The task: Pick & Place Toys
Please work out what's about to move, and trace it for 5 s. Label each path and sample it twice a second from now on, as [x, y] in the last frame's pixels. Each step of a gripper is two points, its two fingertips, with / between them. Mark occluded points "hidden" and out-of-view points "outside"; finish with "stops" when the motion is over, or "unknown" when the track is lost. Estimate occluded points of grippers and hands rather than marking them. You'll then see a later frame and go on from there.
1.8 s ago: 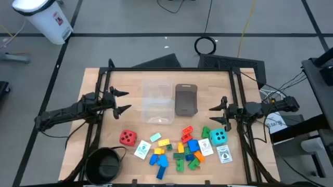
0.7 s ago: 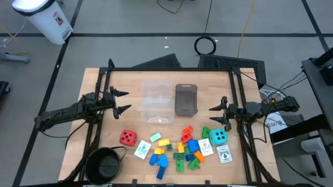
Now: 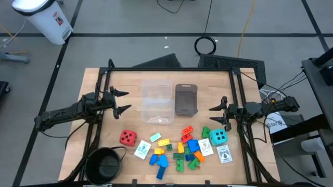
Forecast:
robot's right gripper: [210, 117]/[209, 110] [210, 117]/[209, 110] [210, 117]/[209, 110] [210, 117]/[209, 110] [210, 117]/[209, 110] [210, 117]/[209, 110] [210, 117]/[209, 110] [210, 117]/[209, 110] [210, 117]/[209, 110] [210, 117]/[209, 110] [217, 111]/[215, 105]

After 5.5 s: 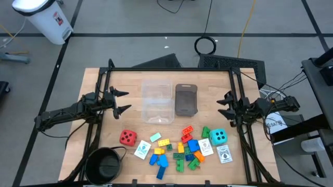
blue-patterned card box: [224, 154] [224, 154] [224, 154] [224, 154] [224, 154] [224, 148] [223, 137] [223, 127] [223, 121] stops
large turquoise die: [218, 137] [218, 137] [218, 137] [218, 137] [218, 137] [216, 132] [213, 125] [210, 118] [209, 115] stops
green toy brick: [206, 132] [206, 132] [206, 132] [206, 132] [206, 132] [204, 131] [202, 129] [199, 127] stops
robot's right gripper: [218, 109]/[217, 102] [219, 113]/[215, 106] [210, 145]/[202, 130] [199, 155]/[195, 140] [226, 156]/[230, 147] [221, 156]/[229, 150] [218, 150]/[227, 144] [213, 133]/[222, 126] [214, 127]/[223, 122] [215, 123]/[224, 120] [218, 122]/[222, 120]

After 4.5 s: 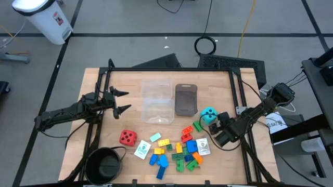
blue-patterned card box: [223, 120] [223, 119] [215, 128] [205, 133] [184, 120] [182, 100] [184, 100] [183, 106] stops
robot's right gripper: [215, 123]/[224, 120] [218, 122]/[222, 120] [226, 127]/[228, 127] [206, 141]/[207, 140] [181, 128]/[181, 126] [182, 100]/[183, 99] [185, 99]/[187, 98] [183, 100]/[188, 96] [176, 122]/[177, 114] [189, 163]/[185, 150] [203, 159]/[204, 150]

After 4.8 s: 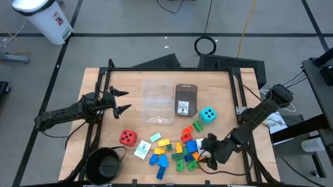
white card box: [203, 146] [212, 141] [219, 136] hidden [219, 136] [219, 136] hidden [213, 139] stops
robot's right gripper: [200, 161]/[200, 150] [214, 152]/[217, 144] [219, 138]/[223, 133] [201, 138]/[202, 131] [185, 139]/[186, 129] [188, 145]/[190, 129] [214, 142]/[221, 131] [218, 142]/[225, 132] [216, 144]/[222, 134] [221, 140]/[225, 129] [218, 138]/[219, 125]

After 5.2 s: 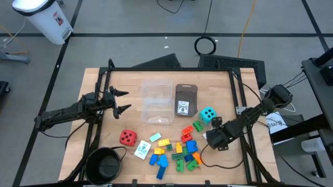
white card box: [210, 138] hidden hidden [201, 142] [188, 129] [181, 116] [184, 105] [186, 94] stops
robot's right gripper: [217, 140]/[215, 127] [214, 142]/[209, 130] [213, 142]/[210, 132] [204, 147]/[201, 137] [188, 141]/[186, 130] [177, 115]/[179, 106] [182, 95]/[188, 88] [184, 99]/[187, 90] [185, 99]/[188, 90] [184, 101]/[188, 90] [187, 112]/[189, 99]

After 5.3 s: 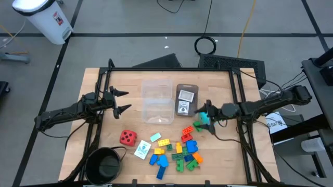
large red die: [128, 138] [128, 138] [128, 138] [128, 138] [128, 138] [128, 138] [128, 138] [128, 138] [129, 137] [130, 136] [131, 131]
robot's left gripper: [129, 93]/[132, 105] [129, 93]/[132, 105] [130, 95]/[132, 106] [130, 95]/[131, 103] [133, 99]/[131, 108] [143, 127]/[143, 140] [142, 146]/[149, 157] [138, 145]/[148, 152] [138, 144]/[148, 152] [140, 145]/[150, 153] [141, 135]/[150, 144]
robot's right gripper: [195, 125]/[194, 113] [199, 125]/[197, 116] [203, 119]/[203, 117] [205, 112]/[205, 112] [206, 111]/[206, 111] [206, 111]/[206, 111] [206, 111]/[206, 111] [207, 114]/[207, 114] stops

